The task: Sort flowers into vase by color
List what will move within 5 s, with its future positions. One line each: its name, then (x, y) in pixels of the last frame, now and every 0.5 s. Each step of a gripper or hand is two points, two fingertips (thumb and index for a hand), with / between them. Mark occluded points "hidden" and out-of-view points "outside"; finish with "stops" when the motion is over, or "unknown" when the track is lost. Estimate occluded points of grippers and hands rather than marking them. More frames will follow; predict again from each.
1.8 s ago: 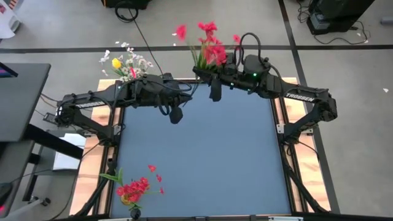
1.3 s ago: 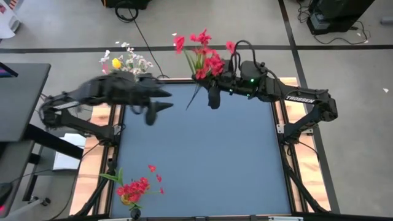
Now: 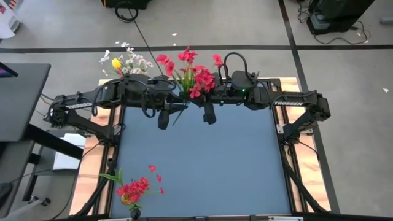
red poppy bouquet: (192, 77) (177, 68) (162, 60) (157, 59) (159, 62) (158, 63) (156, 63) (150, 65) (112, 92) (61, 130) (63, 143)
robot's left gripper: (186, 101)/(187, 107) (176, 95)/(176, 95) (156, 82)/(156, 82) (156, 84)/(156, 84) (155, 86)/(155, 86) (154, 86)/(154, 86) (153, 85)/(153, 85) (149, 88)/(150, 88) (123, 105)/(123, 105) (81, 147)/(81, 147) (83, 159)/(83, 159)
robot's right gripper: (181, 95)/(181, 94) (195, 101)/(195, 92) (237, 113)/(235, 107) (253, 105)/(252, 103) (249, 106)/(249, 104) (256, 110)/(256, 109) (262, 113)/(260, 109) (263, 117)/(260, 111) stops

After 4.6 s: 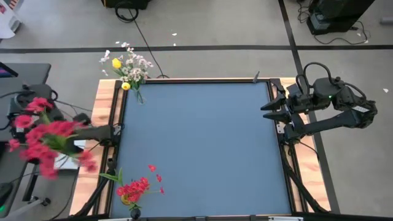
red poppy bouquet: (50, 138) (66, 144) (98, 149) (109, 167) (81, 180) (68, 189) (78, 190) (89, 188) (93, 189) (99, 190) (105, 191)
robot's left gripper: (76, 152)/(76, 152) (85, 159)/(85, 159) (106, 164)/(106, 164) (105, 178)/(105, 178) (80, 188)/(79, 188) (98, 198)/(98, 199) (105, 194)/(105, 194) (112, 193)/(111, 194) (114, 195)/(114, 196) (119, 194)/(119, 194) (122, 196)/(122, 196)

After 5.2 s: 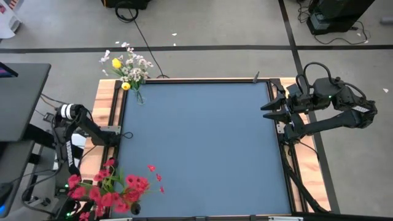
red poppy bouquet: (107, 192) (111, 197) (113, 201) (114, 203) (117, 206) stops
robot's left gripper: (123, 196)/(123, 197) (122, 194)/(118, 207) (116, 200)/(108, 214) (114, 203)/(105, 217) (117, 200)/(109, 214) (117, 192)/(111, 204) (90, 189)/(84, 199) (70, 182)/(59, 182) (96, 122)/(77, 129) (115, 126)/(109, 141) (148, 147)/(142, 159)

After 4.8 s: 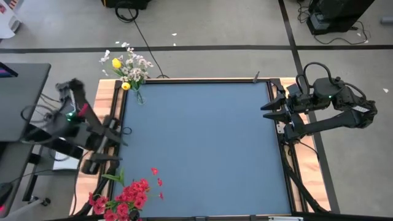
robot's left gripper: (126, 145)/(121, 158) (163, 123)/(160, 134) (151, 114)/(151, 116) (161, 121)/(161, 121) (159, 122)/(159, 122) (158, 125)/(158, 125) (154, 125)/(154, 125) (155, 130)/(155, 130) stops
robot's right gripper: (263, 118)/(260, 111) (263, 118)/(260, 111) (263, 117)/(260, 110) (252, 104)/(253, 95) (248, 114)/(248, 108) (247, 118)/(247, 113) (247, 120)/(247, 115) stops

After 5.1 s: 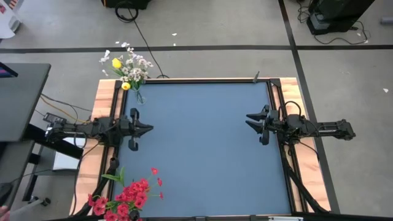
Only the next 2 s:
human hand: (1, 209)/(7, 207) (1, 200)/(7, 196) outside outside (1, 191)/(9, 188)

